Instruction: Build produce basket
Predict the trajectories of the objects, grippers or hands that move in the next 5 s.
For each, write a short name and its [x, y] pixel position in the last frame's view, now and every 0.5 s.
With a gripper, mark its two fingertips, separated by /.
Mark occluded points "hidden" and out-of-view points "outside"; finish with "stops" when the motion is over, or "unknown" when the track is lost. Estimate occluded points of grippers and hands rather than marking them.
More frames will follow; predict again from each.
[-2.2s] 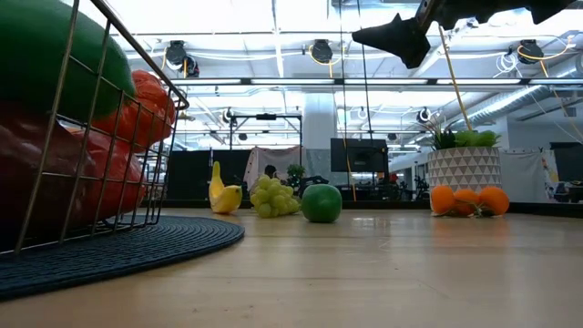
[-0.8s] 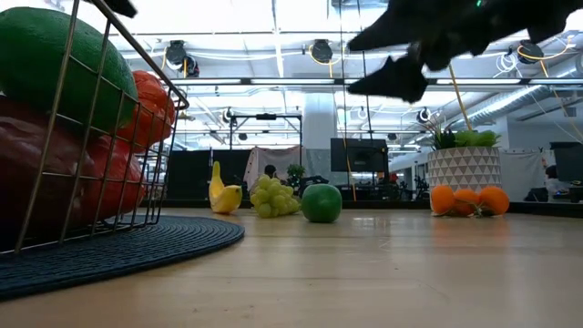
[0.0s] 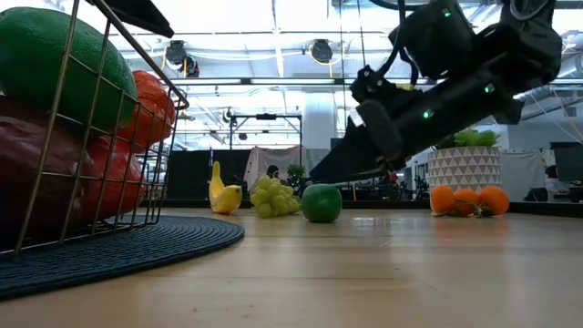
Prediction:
small green avocado: [322, 203] [322, 203] [323, 203] [325, 202] [325, 199] [324, 194] [327, 137] [362, 65] [390, 49] [393, 52] [399, 51]
robot's left gripper: [175, 34]/[171, 27] [176, 33]/[171, 26] [175, 34]/[170, 27] [180, 27]/[175, 20] [183, 23]/[177, 16] [183, 22]/[178, 14] [188, 15]/[183, 6] [202, 12]/[196, 3] [211, 20]/[207, 14] [214, 15]/[210, 7] [215, 12]/[210, 2]
robot's right gripper: [311, 175]/[328, 181] [313, 190]/[333, 190] [323, 177]/[343, 180] [311, 180]/[340, 194] [308, 211]/[336, 215] [310, 213]/[328, 216] [303, 146]/[314, 156] [359, 46]/[350, 73] [383, 55]/[373, 69] [380, 36]/[377, 71] [391, 46]/[387, 80]

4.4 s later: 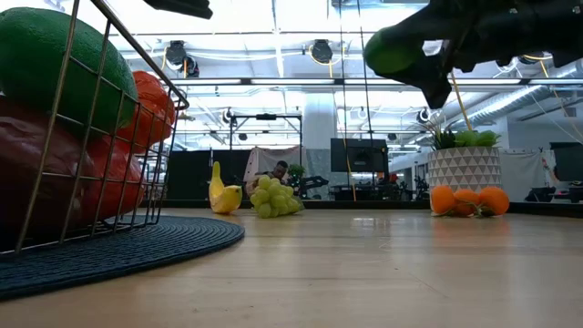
small green avocado: [392, 52] [398, 51] [404, 50] [406, 49] [404, 48] [404, 46] [398, 33] [380, 16] [321, 0] [321, 0] hidden
robot's left gripper: [214, 15]/[210, 8] [215, 12]/[210, 3] [220, 1]/outside outside outside outside outside outside outside outside outside
robot's right gripper: [379, 38]/[375, 70] [390, 42]/[385, 77] [392, 47]/[384, 66] [391, 41]/[383, 51] [390, 23]/[383, 59] [393, 30]/[385, 63] [402, 17]/[387, 53] outside/[356, 37] outside/[298, 14] outside/[295, 5] outside/[295, 7]

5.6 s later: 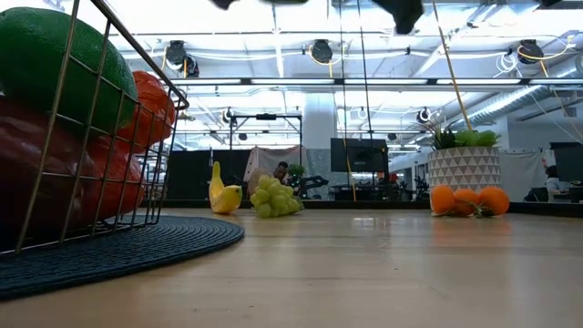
robot's left gripper: outside outside outside [18, 68]/outside [40, 76]/outside outside [176, 5]/outside [164, 1]/outside outside outside outside
robot's right gripper: outside outside/[362, 19] outside/[363, 19] outside/[363, 20] outside/[360, 21] [318, 42]/[329, 67] [259, 95]/[282, 109] [227, 162]/[251, 161] [221, 184]/[248, 182] [225, 190]/[248, 188] [227, 195]/[245, 194]

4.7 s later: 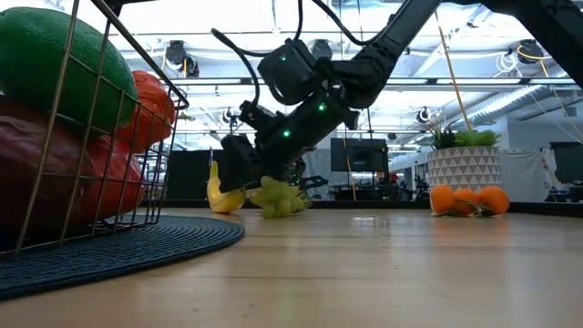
yellow banana: [224, 194] [220, 195] [213, 195] [207, 189] [214, 162] [246, 118] [283, 59] [316, 7] [323, 4] [318, 11] [315, 11]
robot's right gripper: [224, 191]/[245, 190] [231, 196]/[245, 195] [229, 192]/[240, 193] [229, 183]/[238, 184] [230, 152]/[238, 157] [258, 110]/[263, 119] [325, 46]/[322, 64] outside/[340, 5] outside/[341, 3] [342, 17]/[338, 17] [343, 13]/[337, 22]

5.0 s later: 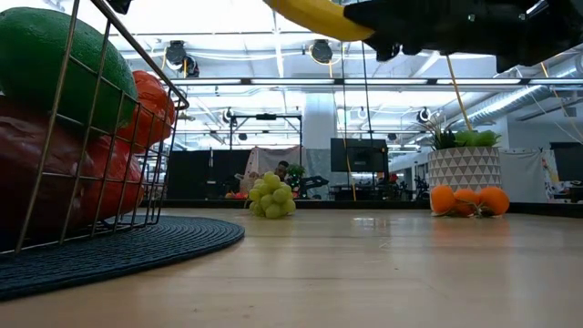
yellow banana: [315, 11] [312, 12] [314, 7] [320, 0] [323, 0] [324, 0] hidden hidden hidden hidden hidden
robot's right gripper: [343, 13]/[337, 22] [343, 7]/[337, 27] [346, 2]/[339, 22] outside/[342, 2] outside/[342, 2] outside/[341, 3] outside/[341, 6] outside outside outside outside

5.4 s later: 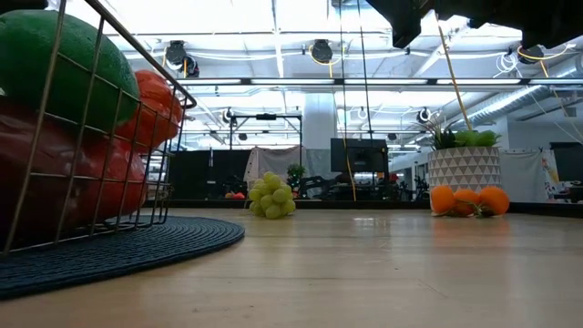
robot's left gripper: outside outside [7, 68]/outside [133, 14]/outside outside outside outside outside outside outside outside

